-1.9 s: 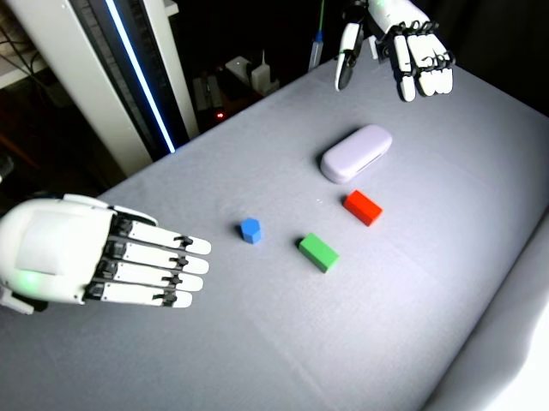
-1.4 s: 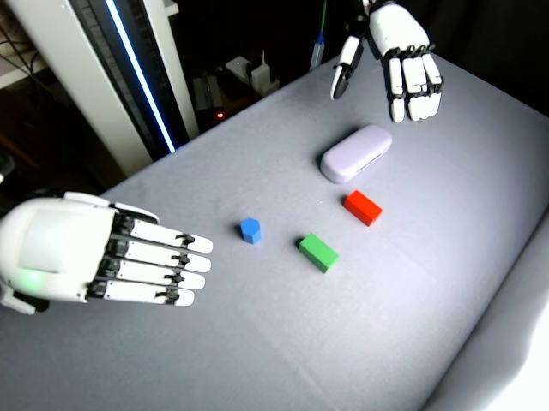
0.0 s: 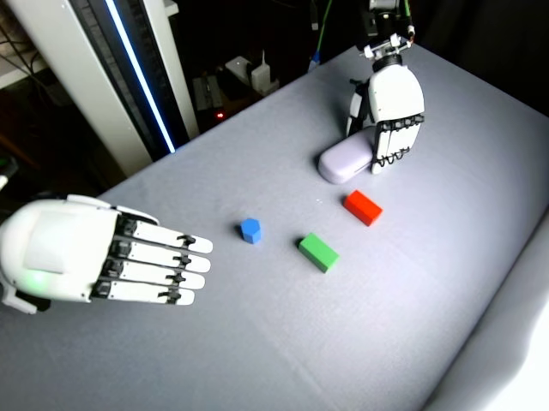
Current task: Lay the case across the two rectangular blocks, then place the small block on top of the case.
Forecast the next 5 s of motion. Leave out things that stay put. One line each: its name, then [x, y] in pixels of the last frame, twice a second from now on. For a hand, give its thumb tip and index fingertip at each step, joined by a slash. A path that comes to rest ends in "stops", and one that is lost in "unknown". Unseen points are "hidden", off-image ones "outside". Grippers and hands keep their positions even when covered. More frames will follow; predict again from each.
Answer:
lavender glasses case: [354, 154] [354, 147] [353, 155] [346, 180] [342, 197] [337, 213] [336, 218] [335, 220] stops
left robot hand: [159, 223]/[211, 247] [159, 223]/[211, 246] [163, 221]/[216, 243] [162, 224]/[214, 247] [163, 224]/[215, 247] [164, 225]/[216, 247] [165, 225]/[216, 248] [165, 224]/[216, 248] [164, 224]/[216, 248] [168, 222]/[221, 243] [197, 213]/[248, 225]
right robot hand: [350, 140]/[376, 172] [351, 132]/[380, 166] [355, 137]/[390, 177] [349, 162]/[381, 204] [343, 177]/[374, 220] [337, 192]/[367, 236] [335, 196]/[366, 241] [333, 192]/[368, 238] [329, 168]/[377, 205] [332, 138]/[390, 160] [352, 99]/[414, 87]

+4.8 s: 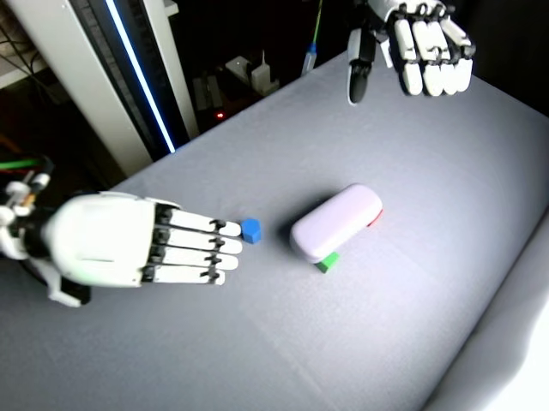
left robot hand: [184, 212]/[239, 229] [227, 214]/[267, 214] [239, 220]/[279, 218] [242, 225]/[277, 223] [243, 227]/[268, 226] [243, 228]/[263, 226] [243, 227]/[261, 225] [246, 221]/[265, 218] [281, 215]/[303, 211] [296, 213]/[318, 210] [309, 212]/[330, 209]
right robot hand: [354, 104]/[414, 93] [348, 87]/[414, 73] [347, 87]/[409, 75] [347, 89]/[408, 77] [347, 90]/[407, 79] [347, 91]/[407, 81] [347, 92]/[407, 83] [348, 93]/[403, 87] [347, 93]/[406, 87] [345, 94]/[403, 90] [343, 95]/[401, 93]

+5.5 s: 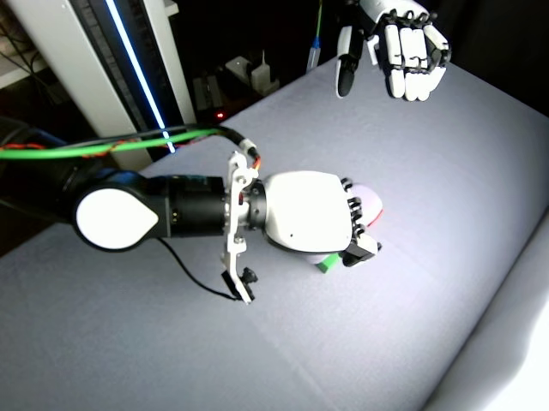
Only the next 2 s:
left robot hand: [323, 212]/[343, 208] [321, 215]/[341, 212] [319, 219]/[339, 216] [318, 219]/[345, 216] [318, 219]/[388, 212]

